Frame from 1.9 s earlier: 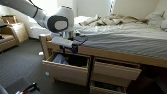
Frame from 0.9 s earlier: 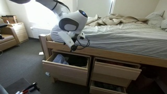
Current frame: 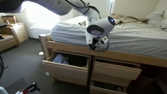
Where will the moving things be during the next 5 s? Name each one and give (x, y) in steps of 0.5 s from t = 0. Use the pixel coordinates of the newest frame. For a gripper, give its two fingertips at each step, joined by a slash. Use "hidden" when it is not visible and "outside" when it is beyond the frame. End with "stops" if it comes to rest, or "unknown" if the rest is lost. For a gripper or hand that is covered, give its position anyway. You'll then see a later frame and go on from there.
gripper: (90, 49)/(89, 42) (95, 48)/(94, 41) (104, 56)/(105, 50) (104, 58)/(106, 52) (101, 70)/(103, 64) (98, 69)/(98, 63) (98, 68)/(99, 62) (98, 66)/(100, 60) (98, 63)/(100, 57) stops

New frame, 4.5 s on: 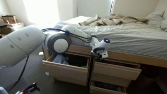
gripper: (97, 62)/(100, 57) (97, 62)/(100, 58) (96, 62)/(99, 58) (108, 72)/(111, 66) (111, 73)/(113, 67) (107, 74)/(107, 68) (105, 70)/(104, 64) (102, 68)/(99, 63) (98, 67)/(98, 62) stops

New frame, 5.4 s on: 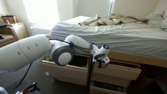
wooden drawer with red clothes: (117, 69) (117, 69) (117, 69) (117, 69) (117, 70) (117, 71) (117, 72) (118, 72) (118, 73) (119, 74) (120, 79)
gripper: (99, 68)/(100, 62) (100, 70)/(101, 64) (97, 67)/(98, 61) (93, 67)/(94, 62) (93, 68)/(95, 64) (93, 70)/(96, 66) (92, 71)/(96, 68) (91, 71)/(95, 69) (92, 71)/(95, 69) (108, 76)/(108, 71) (118, 89)/(115, 82)

